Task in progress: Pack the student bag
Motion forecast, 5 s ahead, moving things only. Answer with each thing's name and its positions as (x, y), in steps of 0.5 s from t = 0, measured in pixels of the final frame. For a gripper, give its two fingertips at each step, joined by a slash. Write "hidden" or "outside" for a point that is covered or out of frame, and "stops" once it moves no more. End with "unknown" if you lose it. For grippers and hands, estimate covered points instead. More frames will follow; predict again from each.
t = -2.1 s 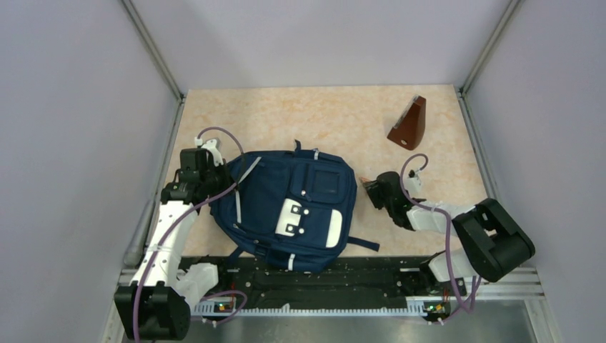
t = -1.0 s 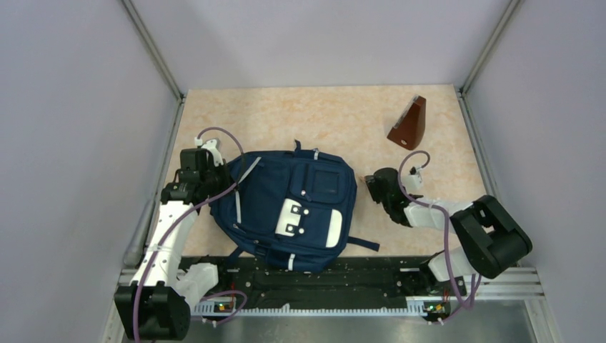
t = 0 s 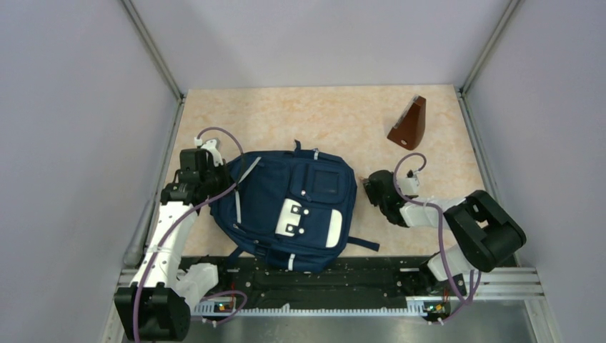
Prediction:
navy blue backpack: (286, 208) (286, 208) (286, 208) (286, 208) (291, 209) (305, 213) (315, 216) stops
small orange triangle: (365, 181) (365, 180) (366, 178) (369, 174) (364, 158) (319, 164) (285, 180) (270, 188) hidden hidden hidden
robot's left gripper: (237, 187)/(237, 187) (237, 187)/(237, 187) (236, 188)/(236, 188) (236, 188)/(236, 188) (240, 188)/(240, 188) (271, 192)/(271, 192) (271, 195)/(271, 195) (269, 195)/(269, 195) stops
robot's right gripper: (365, 180)/(367, 186) (364, 177)/(366, 181) (364, 177)/(364, 178) (369, 172)/(370, 172) (374, 159)/(374, 159) (319, 166)/(319, 166) (278, 183)/(278, 183) (271, 187)/(271, 187) (277, 191)/(277, 191) (279, 196)/(279, 196) (273, 199)/(280, 194)

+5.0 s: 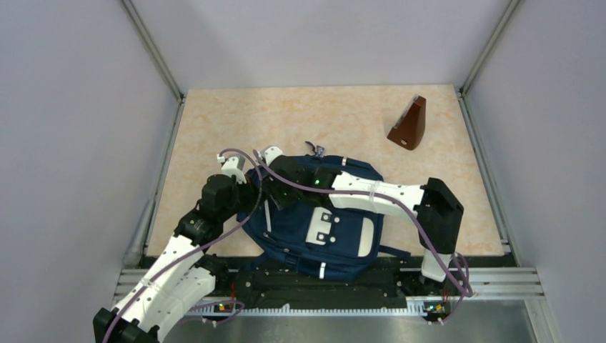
navy blue backpack: (315, 217) (307, 215) (260, 206) (236, 205) (236, 205) (237, 204) (237, 204) (240, 202) (270, 199) (294, 198) (296, 197)
small orange triangle: hidden (268, 192) (229, 176) (237, 189) (236, 188) (237, 188) (237, 188) (242, 186) (266, 184) (288, 184) (293, 185)
small blue triangle: (320, 151) (320, 151) (320, 151) (320, 151) (320, 151) (320, 151) (320, 151) (327, 153) (328, 145) (315, 152) (298, 161)
robot's left gripper: (266, 193)/(266, 193) (257, 191)/(257, 191) (220, 169)/(220, 169) (198, 168)/(198, 168) (199, 167)/(199, 167) (201, 166)/(201, 166) (201, 166)/(201, 166) (211, 164)/(211, 164) (256, 158)/(256, 158) (275, 157)/(275, 157) (278, 155)/(278, 155)
robot's right gripper: (273, 199)/(281, 193) (287, 193)/(303, 182) (328, 166)/(349, 161) (330, 165)/(347, 163) (320, 153)/(329, 152) (318, 150)/(325, 150) (319, 150)/(322, 150) (326, 150)/(326, 150) (341, 136)/(341, 136) (317, 152)/(317, 151) (295, 161)/(296, 161)

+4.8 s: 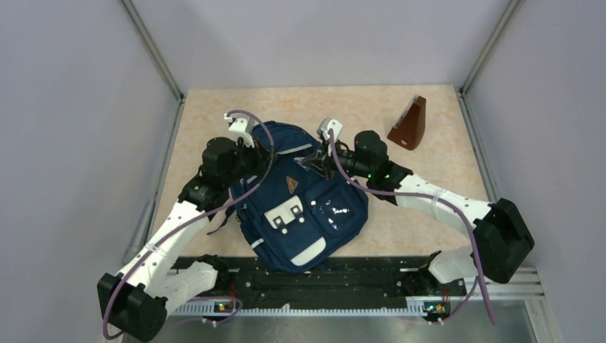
small blue triangle: (300, 162) (292, 159) (287, 158) (284, 163) (283, 164) (290, 172) (294, 181) stops
robot's right gripper: (301, 161)/(302, 161) (293, 160)/(293, 159) (291, 160)/(291, 160) (288, 166)/(288, 165) (291, 168)/(291, 168) (293, 168)/(293, 162) (303, 148)/(310, 137) (304, 150)/(313, 145) (298, 157)/(306, 153) (294, 153)/(300, 150) (295, 152)/(296, 152)

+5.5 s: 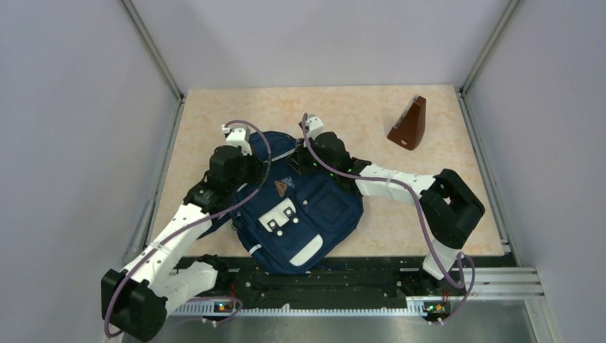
robot's left gripper: (264, 164)/(264, 164) (255, 167)/(270, 167) (222, 182)/(233, 175) (226, 184)/(234, 180) (230, 181)/(232, 180) stops
robot's right gripper: (287, 161)/(287, 160) (283, 164)/(283, 164) (282, 166)/(283, 165) (282, 166)/(283, 165) (282, 166)/(283, 165) (279, 167)/(279, 167) (281, 171)/(281, 171) (284, 163)/(290, 160) (280, 166)/(287, 161) (281, 164)/(282, 164) (277, 168)/(277, 168)

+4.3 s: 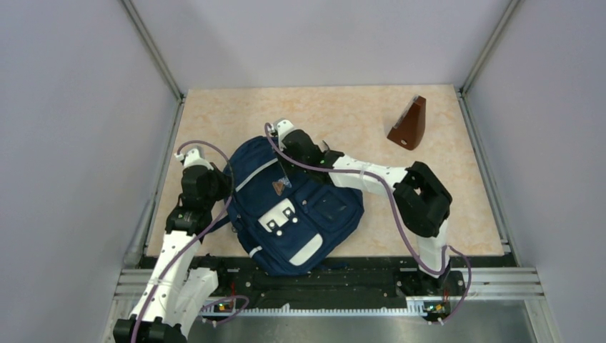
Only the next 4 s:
robot's left gripper: (232, 178)/(232, 178) (232, 179)/(232, 179) (232, 181)/(232, 181) (232, 181)/(232, 181) (232, 181)/(232, 181) (232, 182)/(232, 182) (232, 183)/(232, 183) (223, 183)/(244, 174) (212, 183)/(235, 171)
robot's right gripper: (279, 164)/(283, 162) (279, 166)/(280, 166) (267, 176)/(267, 175) (252, 184)/(252, 184) (245, 191)/(245, 191) (240, 195)/(240, 195) (240, 196)/(241, 195) (248, 202)/(259, 185) (340, 161)/(360, 158)

